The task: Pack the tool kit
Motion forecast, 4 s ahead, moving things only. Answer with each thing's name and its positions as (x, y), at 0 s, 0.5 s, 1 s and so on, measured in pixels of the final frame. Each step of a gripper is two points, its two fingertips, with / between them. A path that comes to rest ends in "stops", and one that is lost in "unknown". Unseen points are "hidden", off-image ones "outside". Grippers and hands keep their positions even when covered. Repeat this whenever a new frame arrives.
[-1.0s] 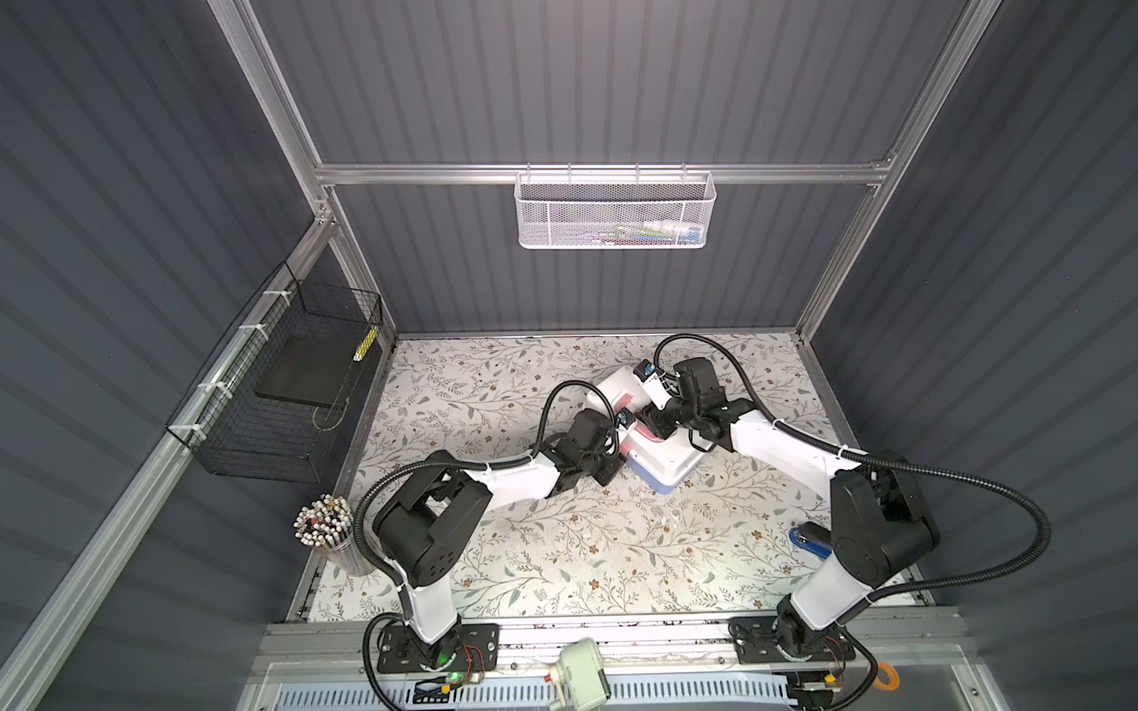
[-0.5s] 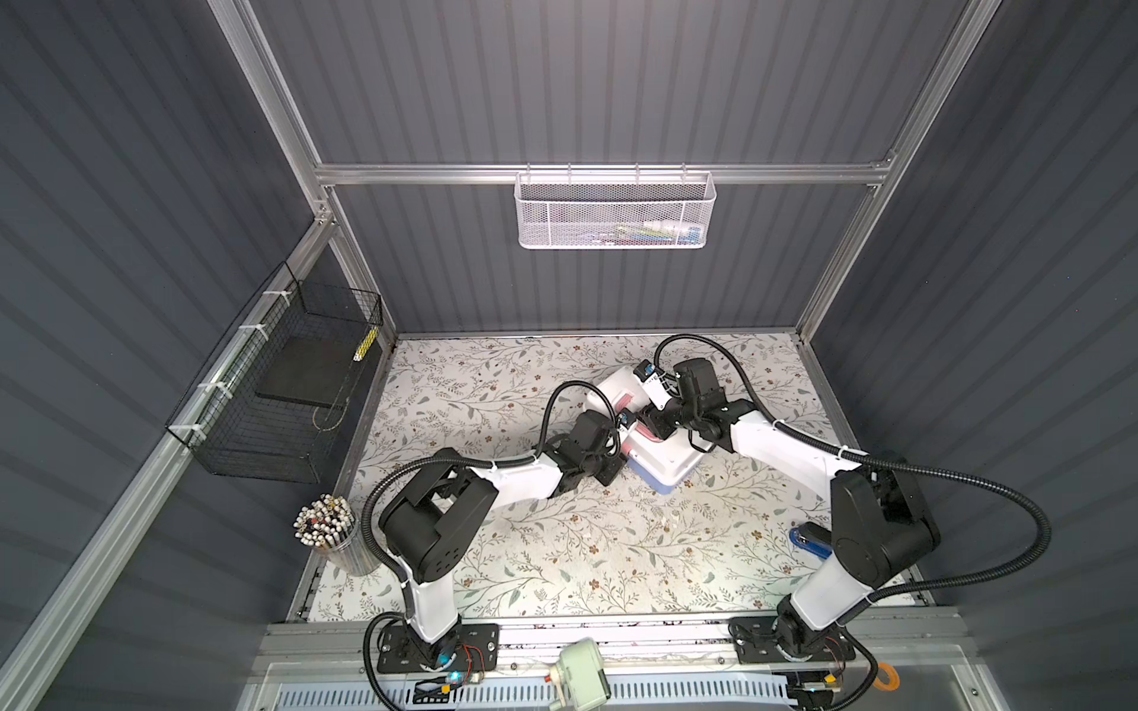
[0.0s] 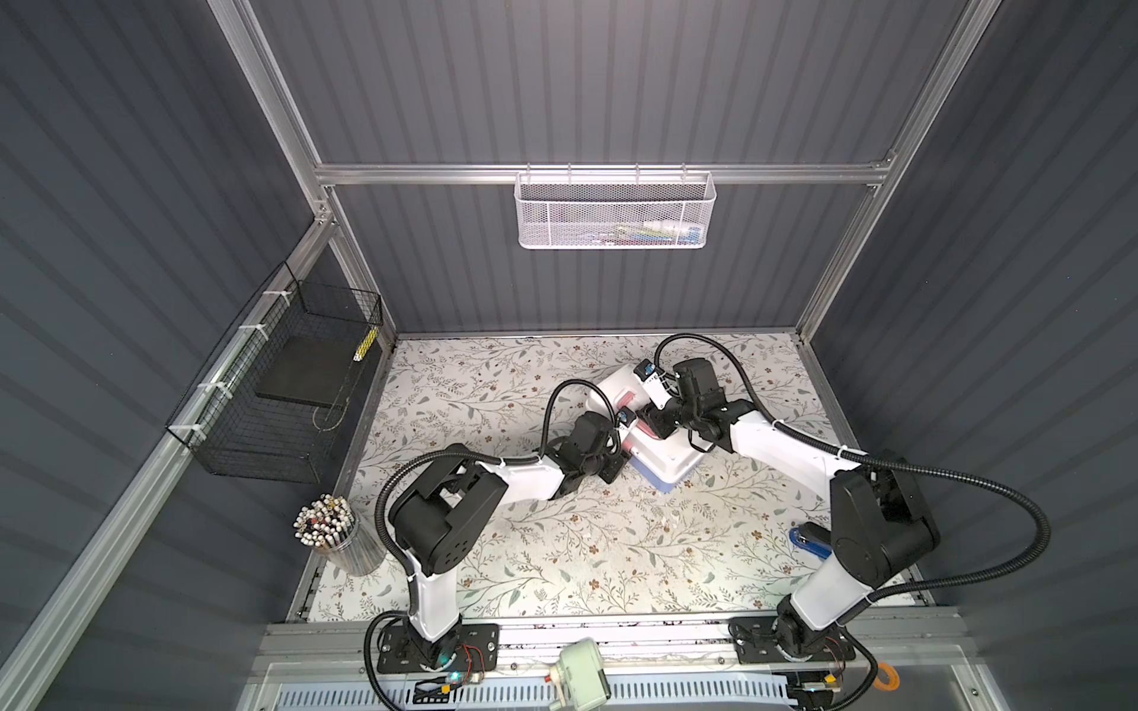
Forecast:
robot's left gripper: (614, 441)/(629, 453) (613, 440)/(630, 455) (607, 436)/(627, 454) (599, 435)/(617, 449) (598, 436)/(617, 450) (581, 420)/(612, 439) (513, 409)/(556, 419) (448, 431)/(493, 428) (432, 443)/(476, 440)
robot's right gripper: (637, 420)/(649, 408) (635, 419)/(647, 408) (634, 418)/(647, 407) (633, 417)/(646, 406) (633, 417)/(646, 406) (641, 423)/(661, 411) (691, 400)/(734, 388) (738, 433)/(783, 433) (745, 427)/(788, 433)

